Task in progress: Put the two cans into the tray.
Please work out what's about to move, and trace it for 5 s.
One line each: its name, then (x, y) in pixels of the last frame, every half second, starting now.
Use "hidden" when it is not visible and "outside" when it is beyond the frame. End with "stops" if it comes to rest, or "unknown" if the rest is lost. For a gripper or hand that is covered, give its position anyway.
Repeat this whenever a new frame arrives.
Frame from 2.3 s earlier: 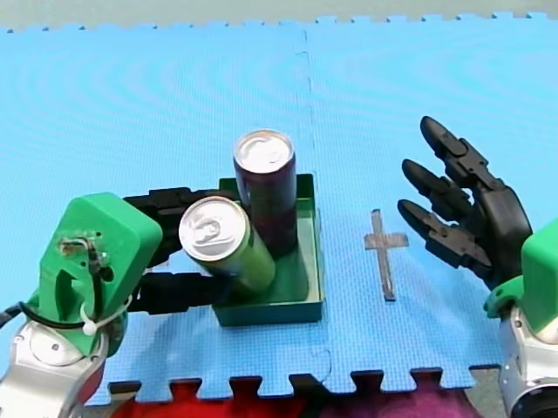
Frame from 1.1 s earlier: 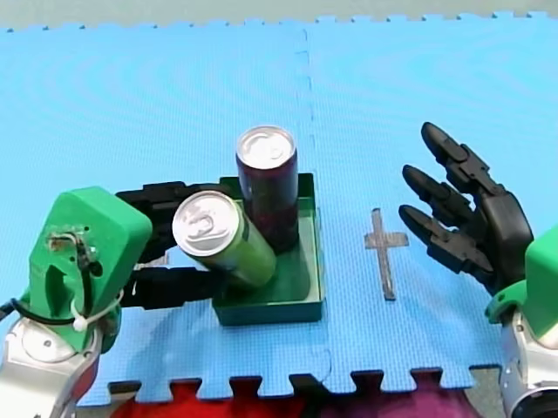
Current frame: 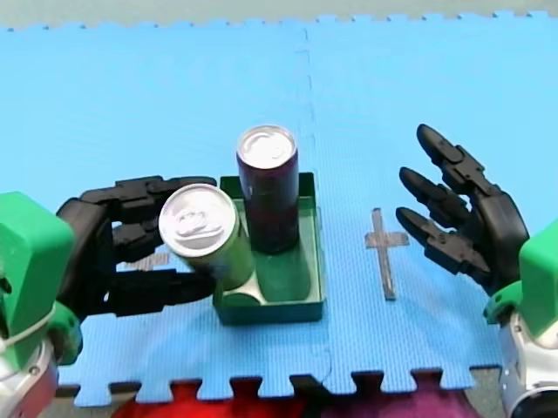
green can: (207, 236) (216, 226) (224, 211) (238, 197) (232, 182) (228, 178) (224, 187) (228, 202) (237, 217) (240, 222) (245, 219)
robot's left hand: (207, 225) (206, 221) (209, 202) (232, 188) (234, 167) (235, 162) (229, 173) (233, 189) (239, 202) (239, 207) (245, 203)
robot's right hand: (405, 191) (402, 192) (396, 193) (394, 192) (399, 192) (401, 191) (404, 192) (404, 189) (400, 187) (397, 189) (396, 192)

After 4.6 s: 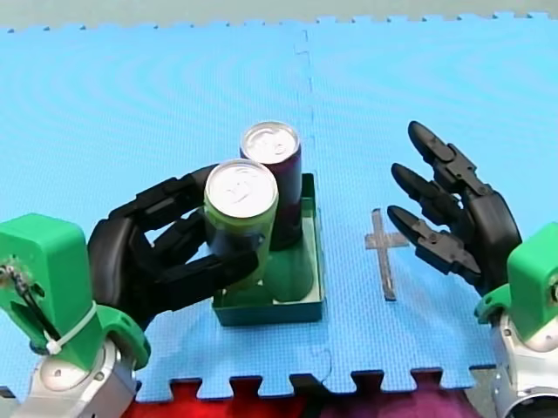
green can: (241, 223) (246, 219) (253, 213) (254, 217) (253, 230) (251, 233) (248, 238) (246, 243) (248, 244) stops
robot's left hand: (240, 207) (248, 201) (255, 194) (254, 199) (252, 213) (250, 214) (247, 224) (246, 228) (247, 226) (246, 220) (249, 219)

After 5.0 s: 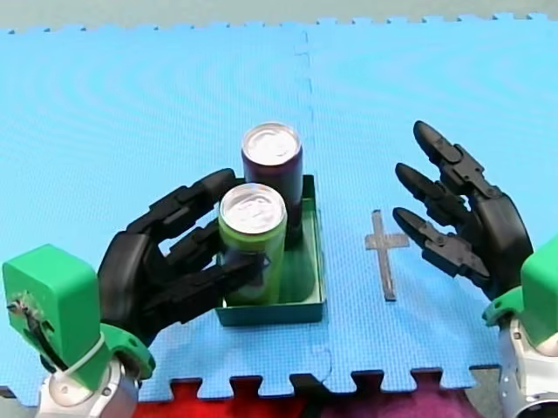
green can: (252, 245) (256, 246) (288, 262) (292, 248) (290, 258) (288, 268) stops
robot's left hand: (249, 219) (252, 221) (243, 272) (231, 279) (229, 278) (193, 274) (141, 263) (135, 261) (121, 243) (119, 212) (115, 207)
robot's right hand: (403, 190) (404, 189) (404, 188) (406, 185) (407, 187) (413, 182) (413, 185) (415, 188) (420, 193) (413, 196) (407, 200)

